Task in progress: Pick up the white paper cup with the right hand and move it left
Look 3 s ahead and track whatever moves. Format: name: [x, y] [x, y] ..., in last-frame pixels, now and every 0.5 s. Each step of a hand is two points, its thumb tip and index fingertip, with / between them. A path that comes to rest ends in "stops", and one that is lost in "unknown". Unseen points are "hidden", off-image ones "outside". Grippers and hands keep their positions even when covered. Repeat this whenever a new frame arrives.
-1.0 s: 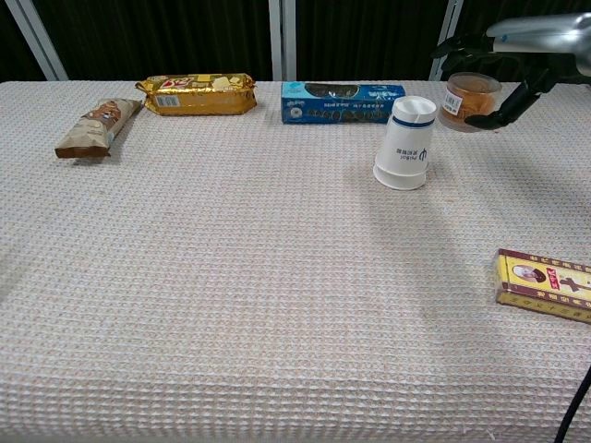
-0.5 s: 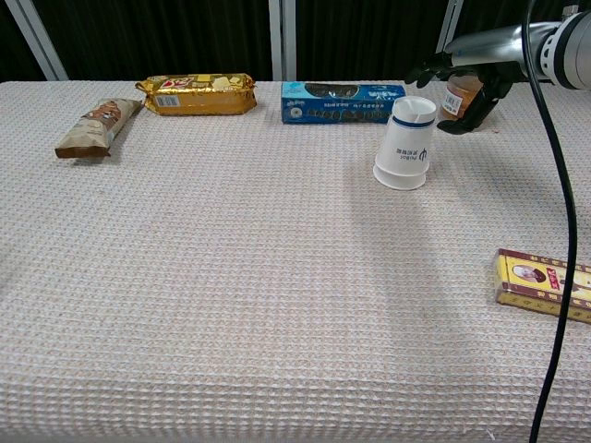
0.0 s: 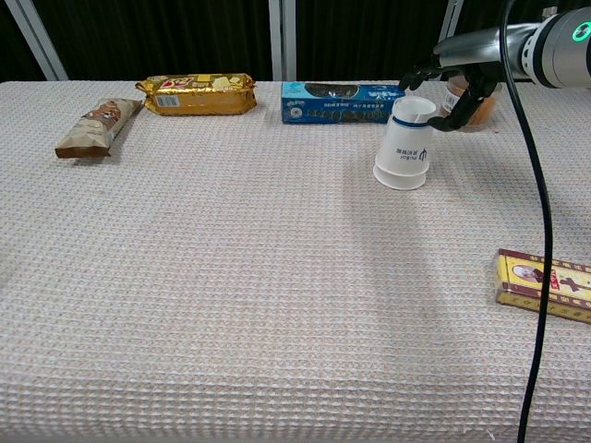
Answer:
white paper cup: [406, 138] [408, 136] [412, 114] [404, 61] [354, 103] [358, 145] [365, 150]
five-fingered robot hand: [428, 121]/[400, 88] [423, 119]/[399, 95] [426, 96]/[403, 72] [424, 38]/[398, 13] [368, 86]/[344, 60] [369, 131]/[346, 108] [377, 136]/[355, 113]

